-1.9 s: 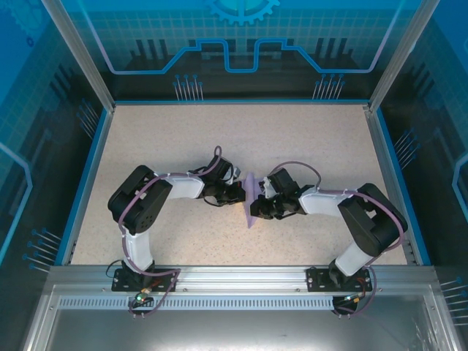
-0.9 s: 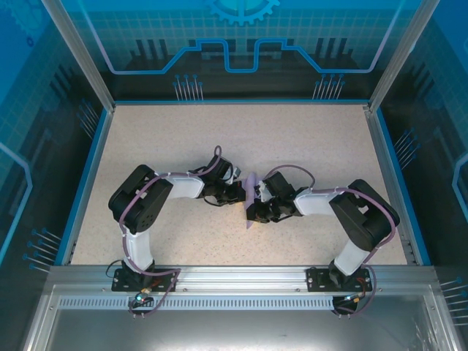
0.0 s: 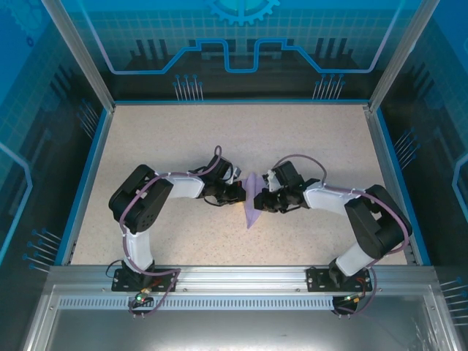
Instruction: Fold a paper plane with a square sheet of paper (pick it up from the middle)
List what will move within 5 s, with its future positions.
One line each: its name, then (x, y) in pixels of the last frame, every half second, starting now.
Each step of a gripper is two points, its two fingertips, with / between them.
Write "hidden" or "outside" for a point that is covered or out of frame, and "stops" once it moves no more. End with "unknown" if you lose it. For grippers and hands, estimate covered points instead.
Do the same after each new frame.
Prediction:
robot's left gripper: (245, 200)/(245, 200) (245, 200)/(245, 200) (245, 200)/(245, 200) (243, 201)/(243, 201) (242, 201)/(249, 200) (242, 214)/(248, 213) (245, 215)/(247, 214) stops
robot's right gripper: (254, 207)/(256, 207) (250, 186)/(253, 187) (252, 187)/(255, 188) (252, 187)/(255, 188) (252, 187)/(254, 188) (252, 187)/(254, 188) (252, 187)/(254, 188) (252, 187)/(254, 187) (252, 187)/(254, 187) (254, 187)/(256, 187) (255, 185)/(260, 186)

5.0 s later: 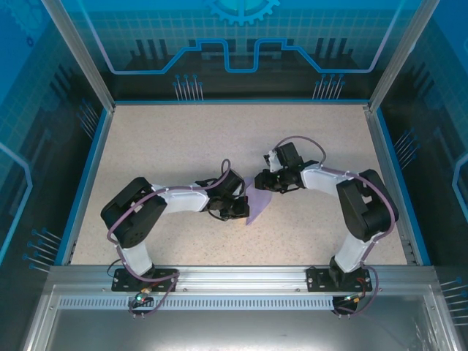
robot's right gripper: (255, 185)/(260, 186) (252, 193)/(254, 193) (253, 197)/(255, 197) (253, 197)/(255, 197) (253, 197)/(255, 198) (253, 197)/(255, 198) (253, 197)/(256, 197) (252, 197)/(256, 197) (255, 199)/(257, 200) (252, 207)/(253, 208) (252, 209)/(253, 209)

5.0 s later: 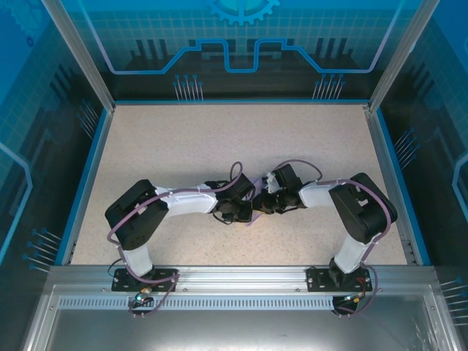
robot's left gripper: (245, 219)/(248, 219) (252, 210)/(253, 210) (254, 212)/(254, 212) (251, 216)/(251, 216) (251, 217)/(251, 217) (254, 214)/(254, 214) (255, 217)/(255, 217) (253, 218)/(253, 218) (255, 219)/(255, 219) (255, 219)/(255, 219) (254, 223)/(254, 223)

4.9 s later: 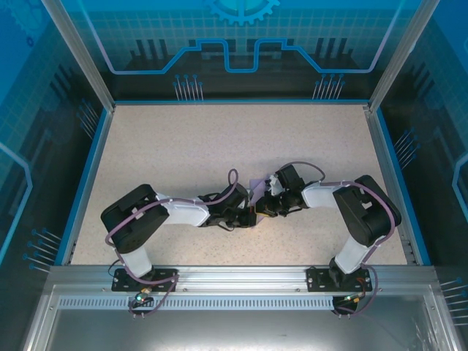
robot's right gripper: (256, 212)/(257, 212) (256, 212)/(257, 213) (256, 213)/(257, 213) (256, 213)/(257, 213) (256, 212)/(257, 213) (257, 210)/(258, 211) (257, 194)/(259, 195) (262, 190)/(263, 191) (266, 179)/(267, 180) (275, 171)/(277, 172) (270, 183)/(277, 186)

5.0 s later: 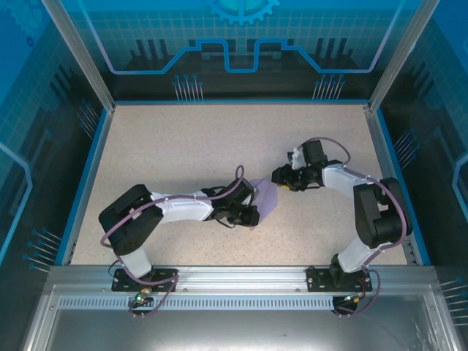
purple folded paper: (263, 200) (262, 200) (262, 200) (261, 200) (270, 194) (276, 187) (264, 176) (257, 171) (257, 174) (255, 172) (249, 165)
robot's left gripper: (254, 221)/(256, 222) (246, 215)/(252, 216) (237, 210)/(249, 212) (223, 207)/(244, 208) (219, 200)/(240, 199) (228, 201)/(245, 196) (242, 199)/(254, 190) (244, 195)/(253, 186) (245, 194)/(249, 190) (244, 194)/(245, 193) (238, 189)/(238, 189)
robot's right gripper: (271, 180)/(277, 184) (260, 194)/(267, 198) (256, 194)/(262, 197) (254, 195)/(256, 196) (263, 188)/(263, 188) (270, 181)/(270, 182) (262, 169)/(262, 169) (258, 164)/(258, 164) (257, 168)/(257, 168) (256, 169)/(257, 170) (258, 168)/(264, 174)

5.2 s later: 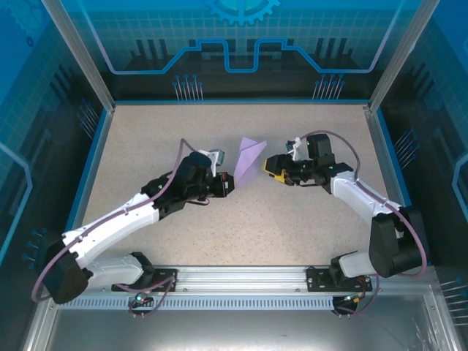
purple folded paper: (247, 162) (248, 174) (251, 187) (256, 194) (258, 196) (258, 197) stops
robot's left gripper: (234, 183)/(234, 183) (229, 189)/(229, 189) (241, 205)/(241, 205) (249, 214)/(250, 219) (250, 206)/(261, 220) (238, 208)/(242, 209) (250, 220)/(250, 220) (253, 223)/(253, 223) (253, 223)/(253, 223) (250, 214)/(256, 216) (237, 205)/(245, 205)
robot's right gripper: (263, 168)/(270, 174) (273, 163)/(281, 170) (279, 159)/(286, 166) (267, 172)/(272, 177) (263, 187)/(268, 190) (266, 192)/(269, 194) (266, 194)/(269, 195) (266, 197)/(268, 198) (258, 205)/(259, 206) (260, 209)/(261, 210) (260, 209)/(261, 210)

